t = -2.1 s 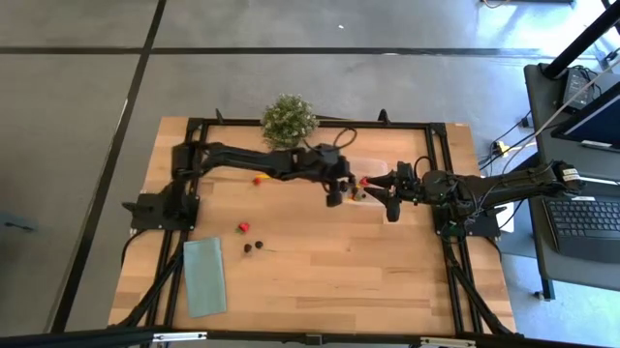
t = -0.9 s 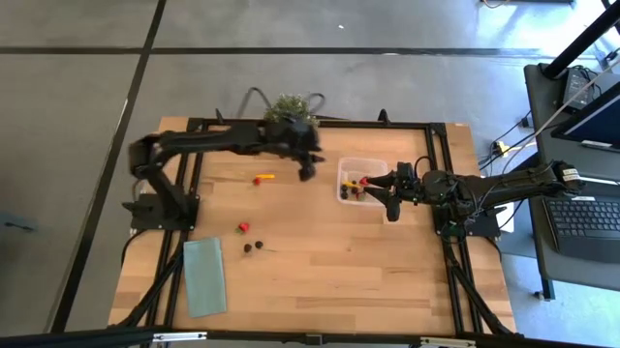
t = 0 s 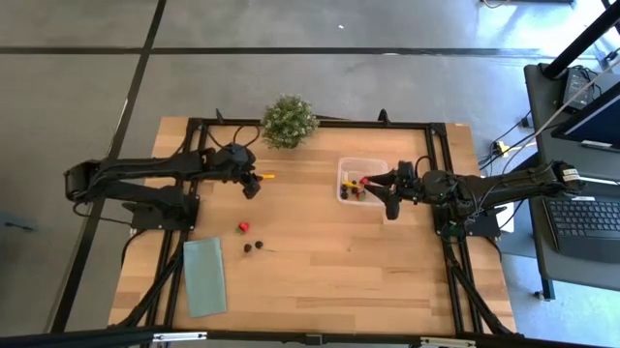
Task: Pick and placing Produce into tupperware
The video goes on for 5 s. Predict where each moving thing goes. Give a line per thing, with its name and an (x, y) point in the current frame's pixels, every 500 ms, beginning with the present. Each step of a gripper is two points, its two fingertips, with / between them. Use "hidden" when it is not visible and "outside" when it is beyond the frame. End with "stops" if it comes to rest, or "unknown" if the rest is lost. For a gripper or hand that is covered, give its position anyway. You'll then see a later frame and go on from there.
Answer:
small red berry: hidden (257, 181) (257, 181) hidden hidden hidden hidden (335, 179) (351, 186) (354, 190) (353, 193)
robot's left gripper: (255, 169)/(262, 178) (249, 171)/(258, 180) (252, 176)/(260, 184) (254, 180)/(261, 189) (255, 181)/(260, 186) (256, 182)/(259, 186) (301, 174)/(303, 178) (349, 181)/(350, 186) (355, 186)/(357, 193) (357, 170)/(360, 179) (323, 128)/(325, 136)
robot's right gripper: (364, 187)/(367, 179) (365, 184)/(367, 177) (365, 181)/(368, 173) (365, 181)/(368, 173) (365, 181)/(368, 173) (365, 181)/(368, 174) (365, 179)/(368, 172) (366, 173)/(368, 166) stops

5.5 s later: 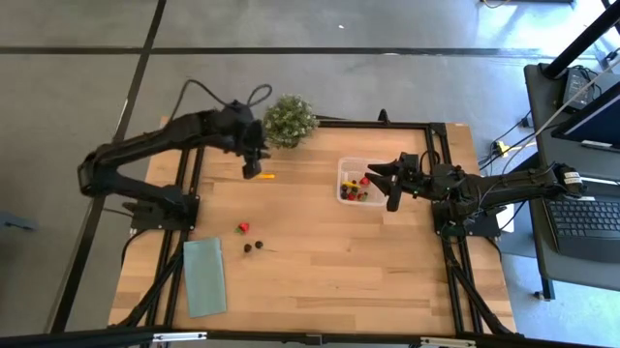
long yellow pepper slice: (264, 176) (264, 176) (264, 176) (264, 176) (265, 176) (265, 178) hidden (332, 167) (352, 179) (363, 186) (366, 189)
robot's left gripper: (267, 149)/(269, 156) (263, 167)/(264, 172) (259, 168)/(262, 178) (263, 169)/(265, 179) (266, 174)/(267, 183) (265, 182)/(266, 184) (296, 177)/(296, 177) (341, 167)/(341, 167) (362, 184)/(362, 185) (360, 183)/(360, 186) (353, 170)/(355, 182)

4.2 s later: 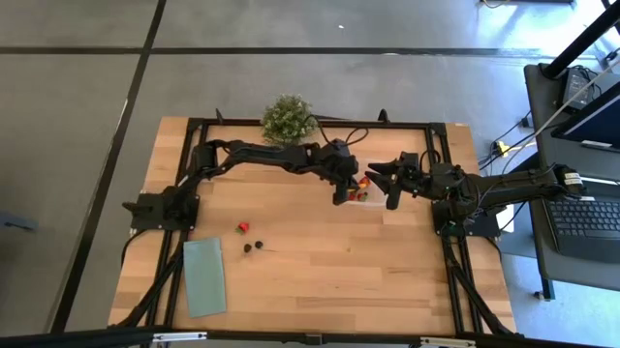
robot's left gripper: (359, 186)/(359, 187) (360, 181)/(360, 187) (341, 154)/(342, 168) (282, 175)/(279, 191) (253, 213)/(251, 227) (262, 231)/(258, 244) (263, 237)/(258, 249) (263, 241)/(259, 250) (263, 241)/(261, 248) (277, 233)/(275, 239) (321, 185)/(321, 191)

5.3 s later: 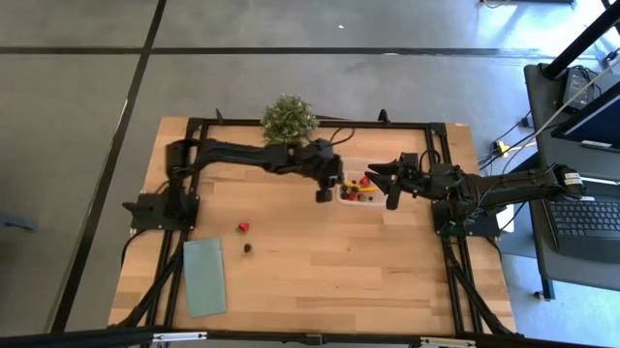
robot's left gripper: (343, 175)/(343, 182) (353, 178)/(353, 184) (352, 171)/(353, 180) (332, 151)/(333, 162) (258, 159)/(260, 170) (218, 187)/(228, 199) (235, 209)/(246, 218) (237, 217)/(247, 227) (239, 223)/(249, 233) stops

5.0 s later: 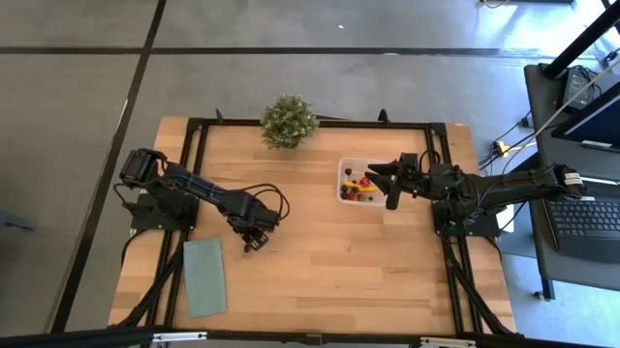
red strawberry with green top: hidden hidden hidden (270, 223) (319, 181) (350, 174) (355, 182) (355, 184) (356, 190) (357, 195) (357, 195)
robot's left gripper: (242, 227)/(248, 233) (244, 228)/(247, 230) (246, 228)/(246, 228) (265, 219)/(265, 219) (313, 188)/(313, 188) (345, 180)/(345, 180) (350, 190)/(350, 190) (347, 189)/(347, 189) (345, 188)/(345, 188) (344, 185)/(345, 188) (316, 154)/(317, 159)

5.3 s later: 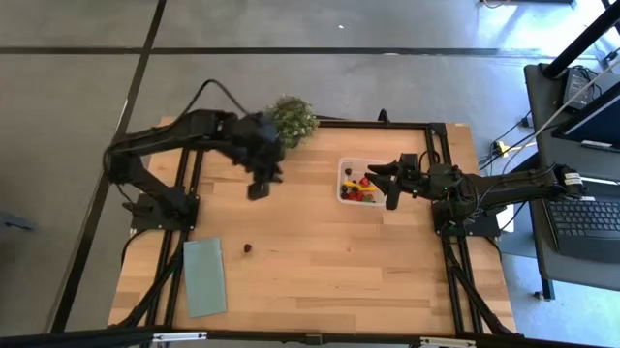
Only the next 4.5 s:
blackberry: (247, 248) (247, 248) hidden hidden hidden hidden hidden hidden hidden (327, 185)
robot's left gripper: (281, 173)/(281, 180) (259, 201)/(260, 217) (241, 221)/(250, 234) (241, 237)/(252, 245) (242, 243)/(253, 251) (245, 243)/(255, 252) (247, 246)/(253, 251) (247, 246)/(251, 250) (282, 227)/(285, 232) (335, 172)/(337, 177)

